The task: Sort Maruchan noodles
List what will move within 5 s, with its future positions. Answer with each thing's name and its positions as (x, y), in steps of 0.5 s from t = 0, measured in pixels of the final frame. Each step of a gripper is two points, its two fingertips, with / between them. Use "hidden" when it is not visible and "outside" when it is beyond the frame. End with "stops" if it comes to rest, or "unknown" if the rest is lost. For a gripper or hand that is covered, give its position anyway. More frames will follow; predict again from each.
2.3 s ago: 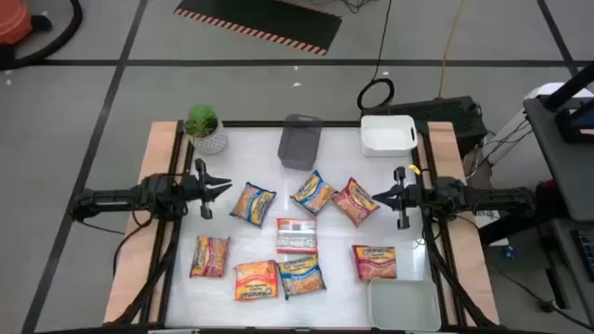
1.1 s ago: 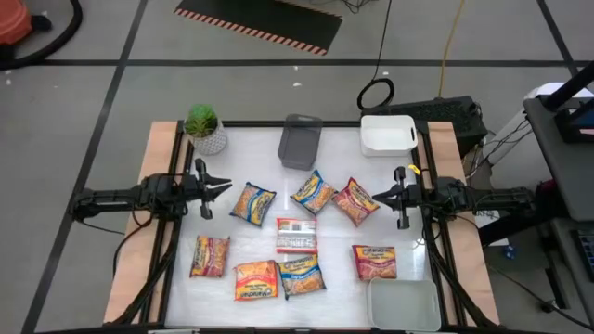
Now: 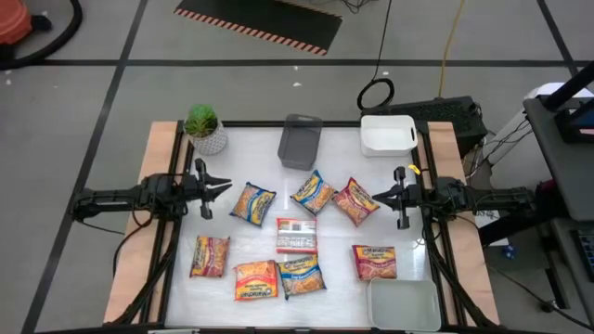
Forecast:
robot's left gripper: (232, 182)/(233, 186) (232, 182)/(233, 186) (232, 182)/(233, 186) (232, 182)/(233, 186) (232, 182)/(233, 186) (232, 182)/(233, 186) (232, 182)/(233, 186) (232, 181)/(232, 185) (232, 181)/(232, 185) (219, 160)/(220, 164) (206, 147)/(208, 150)
robot's right gripper: (372, 200)/(372, 200) (372, 200)/(372, 200) (372, 200)/(372, 200) (372, 200)/(372, 200) (372, 200)/(372, 200) (372, 200)/(372, 200) (372, 200)/(372, 200) (372, 200)/(372, 200) (372, 199)/(372, 199) (372, 192)/(372, 192) (375, 178)/(375, 178)

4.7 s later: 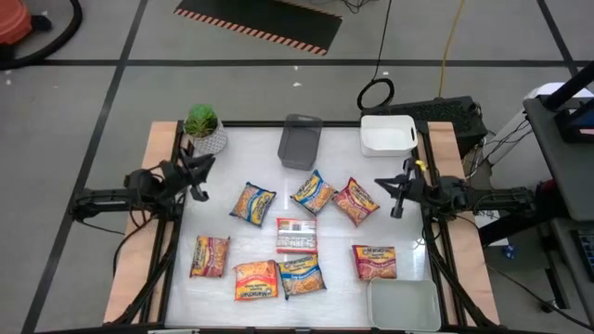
robot's left gripper: (215, 155)/(216, 159) (208, 143)/(209, 146) (239, 172)/(240, 176) (235, 185)/(237, 188) (229, 196)/(232, 202) (225, 199)/(232, 213) (229, 205)/(235, 220) (236, 210)/(240, 224) (240, 215)/(241, 219) (243, 212)/(243, 214) (248, 206)/(247, 209)
robot's right gripper: (374, 181)/(374, 181) (375, 178)/(375, 178) (374, 180)/(374, 180) (367, 200)/(367, 200) (362, 202)/(362, 202) stops

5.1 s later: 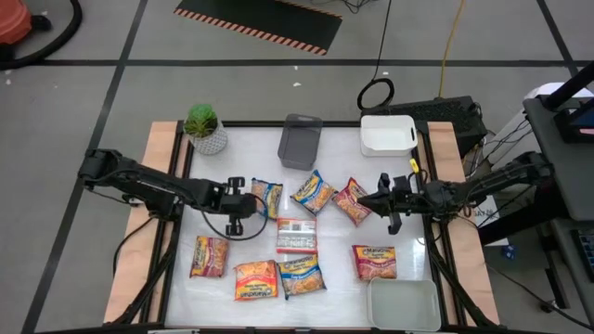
robot's left gripper: (249, 206)/(249, 208) (254, 210)/(254, 212) (251, 212)/(251, 214) (239, 208)/(242, 219) (238, 205)/(243, 223) (243, 199)/(249, 216) (249, 209)/(250, 217) (253, 208)/(253, 208) (256, 203)/(256, 203) (259, 204)/(259, 204) (258, 218)/(258, 218)
robot's right gripper: (357, 203)/(357, 203) (323, 239)/(323, 239) (304, 243)/(305, 236) (303, 246)/(304, 235) (303, 246)/(304, 235) (303, 246)/(304, 235) (303, 246)/(304, 235) (303, 245)/(304, 235) (298, 242)/(301, 231) (289, 243)/(293, 230) (284, 242)/(288, 227)

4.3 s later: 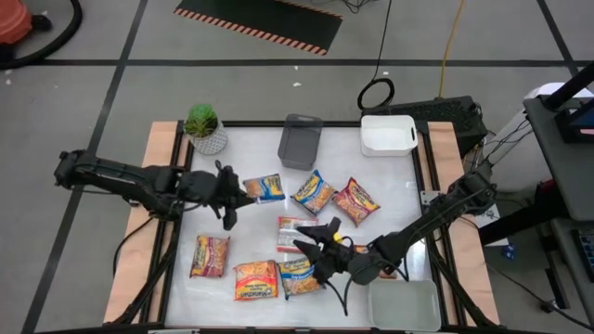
blue Maruchan noodle packet: (264, 188) (263, 201) (262, 214) (263, 225) (265, 232) stops
robot's left gripper: (257, 200)/(257, 200) (259, 211)/(259, 211) (257, 224)/(257, 224) (251, 237)/(251, 237) (254, 247)/(254, 247) (258, 244)/(258, 244) stops
robot's right gripper: (294, 241)/(297, 228) (285, 244)/(288, 229) (284, 242)/(288, 224) (280, 240)/(283, 221) (280, 244)/(282, 225) (275, 250)/(277, 227) (274, 254)/(274, 231) (275, 246)/(277, 223) (275, 247)/(275, 224) (274, 240)/(274, 226) (275, 241)/(275, 229)

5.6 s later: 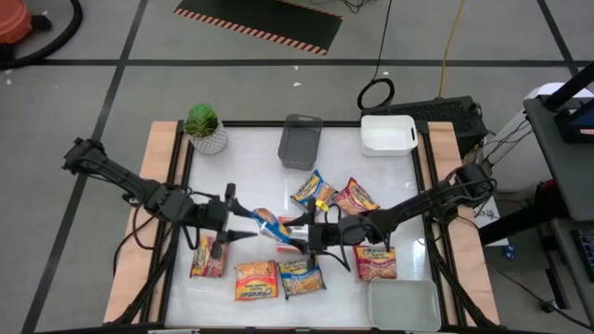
blue Maruchan noodle packet: (271, 226) (268, 220) (262, 213) (262, 213) (262, 213) (262, 213) (264, 212) (265, 212) (265, 212) (267, 211) (272, 207)
robot's left gripper: (261, 216)/(259, 232) (255, 204)/(254, 220) (252, 204)/(252, 219) (231, 195)/(235, 206) (226, 205)/(231, 215) (235, 206)/(240, 216) (238, 210)/(242, 220) (243, 208)/(247, 218) (243, 209)/(244, 217) (249, 211)/(249, 212) (255, 199)/(255, 199)
robot's right gripper: (279, 239)/(279, 227) (282, 231)/(283, 222) (283, 226)/(283, 220) (284, 215)/(287, 207) (284, 216)/(286, 207) stops

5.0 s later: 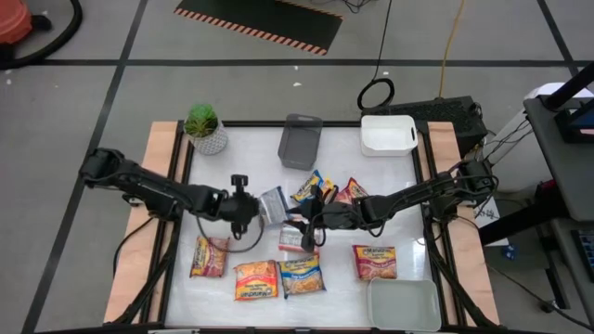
robot's left gripper: (255, 199)/(255, 199) (257, 195)/(257, 195) (253, 180)/(253, 180) (255, 186)/(255, 186) (256, 185)/(256, 185) (258, 188)/(258, 188) (259, 189)/(259, 189) (258, 189)/(258, 189) (258, 189)/(259, 190) (258, 189)/(259, 190) (256, 184)/(260, 192)
robot's right gripper: (285, 220)/(286, 212) (287, 226)/(290, 208) (286, 218)/(292, 198) (284, 213)/(291, 192) (284, 212)/(290, 192) (274, 214)/(279, 195) (270, 212)/(275, 196) (269, 210)/(274, 195) (270, 209)/(274, 197) stops

